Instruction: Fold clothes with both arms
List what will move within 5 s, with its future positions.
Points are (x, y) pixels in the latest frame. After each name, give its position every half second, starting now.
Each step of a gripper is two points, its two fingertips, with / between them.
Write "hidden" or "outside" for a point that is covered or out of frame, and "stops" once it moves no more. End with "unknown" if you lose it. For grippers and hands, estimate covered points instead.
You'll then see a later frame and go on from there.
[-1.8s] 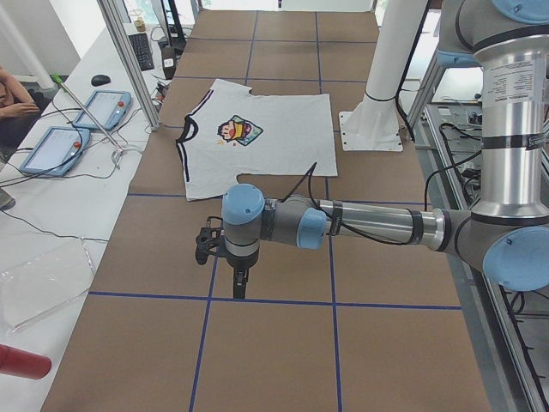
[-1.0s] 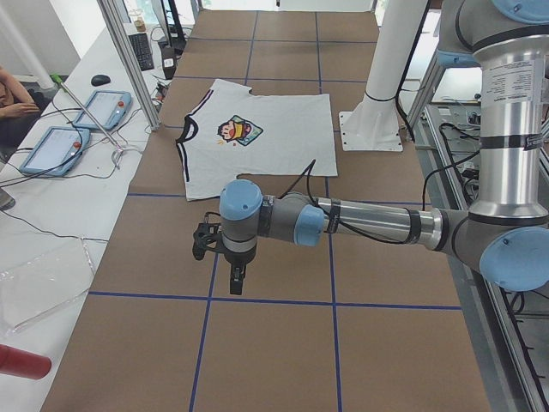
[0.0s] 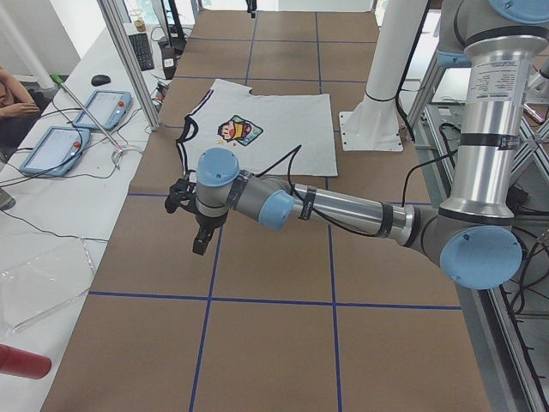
robot's left gripper: (203, 251)/(215, 224) (190, 244)/(206, 219) (186, 244)/(203, 220) stops
robot's right gripper: (255, 19)/(251, 14) (233, 40)/(228, 34) (219, 67)/(216, 59) (219, 80)/(216, 71) (220, 85)/(218, 77) (219, 85)/(218, 79) (218, 83)/(217, 82) (216, 82)/(216, 81) (212, 83)/(212, 83) (211, 99)/(211, 99) (211, 106)/(211, 106)

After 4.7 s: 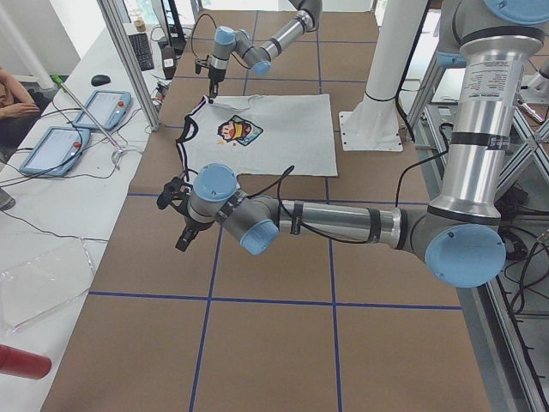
robot's left gripper: (184, 244)/(201, 220) (184, 244)/(201, 220) (175, 236)/(190, 210) (175, 204)/(184, 181) (187, 186)/(191, 165) (192, 194)/(194, 174) (192, 203)/(194, 185) (191, 203)/(193, 188) stops
robot's right gripper: (211, 103)/(211, 103) (211, 107)/(211, 105) (211, 103)/(211, 95) (221, 89)/(221, 81) (229, 80)/(230, 72) (237, 70)/(239, 62) stops

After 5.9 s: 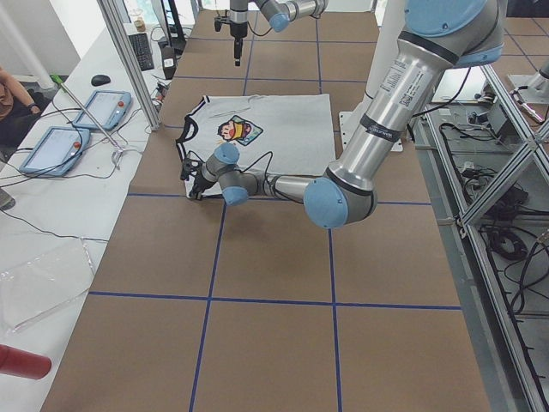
robot's left gripper: (192, 195)/(192, 195) (192, 181)/(192, 181) (196, 152)/(196, 152) (205, 144)/(205, 144) (205, 144)/(205, 144) (204, 146)/(203, 143) (210, 146)/(209, 131) (234, 150)/(234, 132) (263, 164)/(263, 145) (286, 173)/(284, 154) (297, 175)/(294, 155)
robot's right gripper: (238, 67)/(240, 58) (238, 66)/(240, 58) (238, 65)/(239, 56) (238, 64)/(240, 56) (238, 64)/(240, 56) (237, 64)/(240, 56) (239, 64)/(241, 56) (263, 69)/(264, 61) (290, 78)/(291, 70) (312, 90)/(313, 81) (323, 96)/(323, 88)

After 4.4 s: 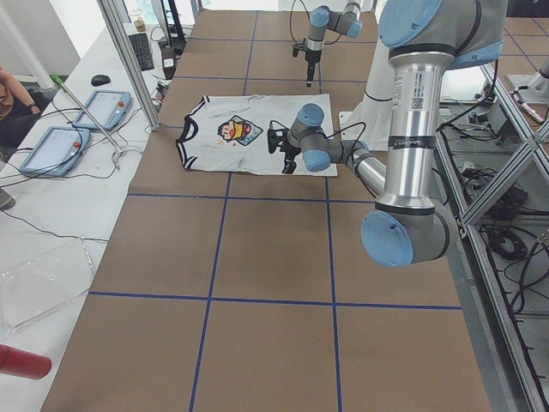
robot's left gripper: (283, 172)/(281, 153) (296, 175)/(293, 155) (298, 174)/(294, 155) (298, 174)/(294, 155) (298, 174)/(294, 155) (298, 174)/(294, 154) (298, 173)/(295, 153) (302, 175)/(298, 157) (327, 179)/(320, 162) (337, 178)/(330, 164) (337, 180)/(330, 166)
robot's right gripper: (308, 88)/(309, 79) (322, 95)/(322, 87) (324, 99)/(324, 90) (324, 101)/(324, 93) (324, 100)/(324, 94) (324, 101)/(324, 94) (324, 98)/(324, 98) (324, 97)/(324, 96) stops

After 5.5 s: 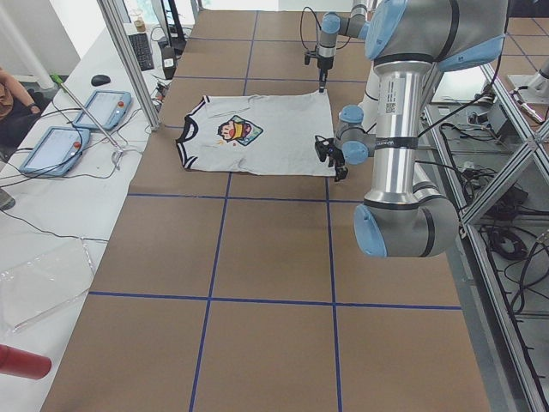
white printed t-shirt: (260, 135) (260, 135) (260, 135) (260, 134) (259, 134) (270, 131) (282, 128) (287, 127) (281, 128) (273, 129) (266, 130)
robot's left gripper: (336, 181)/(330, 168) (335, 180)/(330, 168) (333, 179)/(330, 171) (331, 174)/(331, 173) (332, 168)/(332, 168) (336, 153)/(335, 153) (356, 140)/(356, 140) (359, 137)/(359, 136) (333, 136)/(333, 135) (305, 139)/(305, 138) (281, 138)/(281, 138)
robot's right gripper: (321, 93)/(321, 93) (321, 93)/(321, 93) (321, 93)/(321, 92) (320, 92)/(320, 92) (318, 89)/(318, 89) (324, 81)/(324, 80) (341, 69)/(341, 69) (340, 65)/(340, 65) (314, 66)/(314, 66) (289, 64)/(289, 64) (271, 66)/(271, 66)

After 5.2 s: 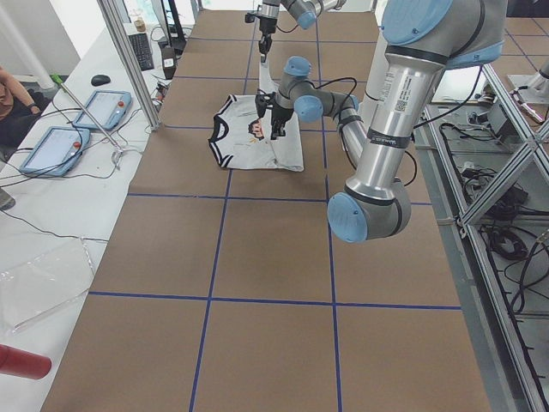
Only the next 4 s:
robot's left gripper: (273, 140)/(273, 139) (257, 145)/(257, 144) (242, 151)/(242, 151) (233, 153)/(233, 152) (227, 155)/(227, 155) (227, 158)/(226, 155) (230, 161)/(228, 144) (237, 153)/(234, 135) (238, 150)/(236, 132)
robot's right gripper: (263, 64)/(264, 64) (248, 66)/(248, 65) (242, 69)/(242, 69) (237, 73)/(237, 73) (235, 76)/(235, 76) (233, 80)/(234, 80) (235, 82)/(240, 78) (261, 87)/(266, 81) (275, 94)/(278, 88)

